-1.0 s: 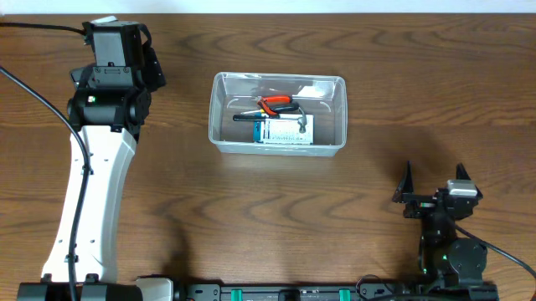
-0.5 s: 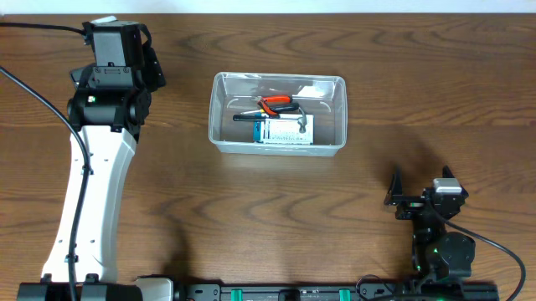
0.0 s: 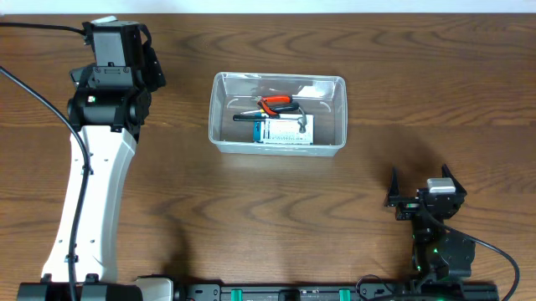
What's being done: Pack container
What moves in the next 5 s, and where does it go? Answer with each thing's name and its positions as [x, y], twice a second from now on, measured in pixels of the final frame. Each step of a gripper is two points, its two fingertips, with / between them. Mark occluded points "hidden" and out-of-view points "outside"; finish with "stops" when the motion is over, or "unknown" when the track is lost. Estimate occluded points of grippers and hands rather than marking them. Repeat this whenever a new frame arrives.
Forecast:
robot's left gripper: [92, 76]/[141, 63] [92, 76]/[141, 63] [92, 76]/[141, 63] [64, 74]/[119, 55] outside/[28, 179] [44, 207]/[99, 180] [106, 187]/[142, 165] [122, 189]/[153, 167] [124, 188]/[154, 167] [131, 178]/[174, 170] [134, 175]/[180, 172]

